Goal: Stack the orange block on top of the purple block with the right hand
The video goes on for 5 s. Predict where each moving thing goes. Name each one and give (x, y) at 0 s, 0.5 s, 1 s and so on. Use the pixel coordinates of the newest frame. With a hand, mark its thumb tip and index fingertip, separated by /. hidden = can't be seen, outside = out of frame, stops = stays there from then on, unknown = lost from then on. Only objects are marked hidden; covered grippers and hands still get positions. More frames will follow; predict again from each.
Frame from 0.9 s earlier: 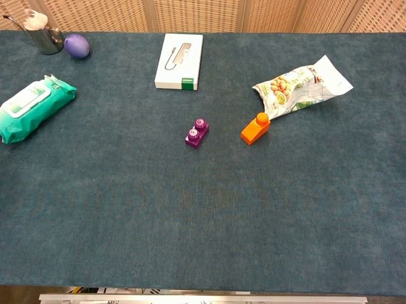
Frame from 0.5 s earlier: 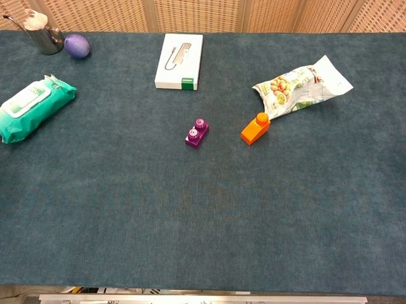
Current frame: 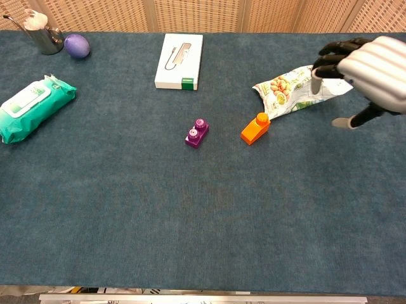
orange block: (256, 129) (256, 129) (256, 129) (255, 128) (243, 124) (219, 120) (200, 114) (192, 114) (192, 118) (192, 120) (192, 122)
right robot hand: (334, 123)/(315, 92) (285, 121)/(265, 97) (276, 129)/(258, 107) (268, 132)/(252, 114) (252, 127)/(239, 113) (228, 123)/(215, 111) (210, 115)/(196, 104) (203, 114)/(187, 105) (202, 117)/(186, 109) (202, 118)/(186, 112) (202, 120)/(185, 115)

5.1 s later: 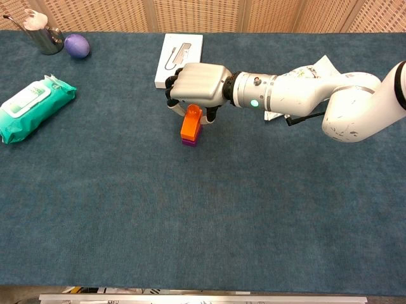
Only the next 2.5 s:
right robot hand: (202, 120)/(185, 115) (202, 123)/(185, 118) (203, 125)/(187, 120) (208, 127)/(181, 117) (234, 105)/(197, 79) (331, 90)/(308, 56)

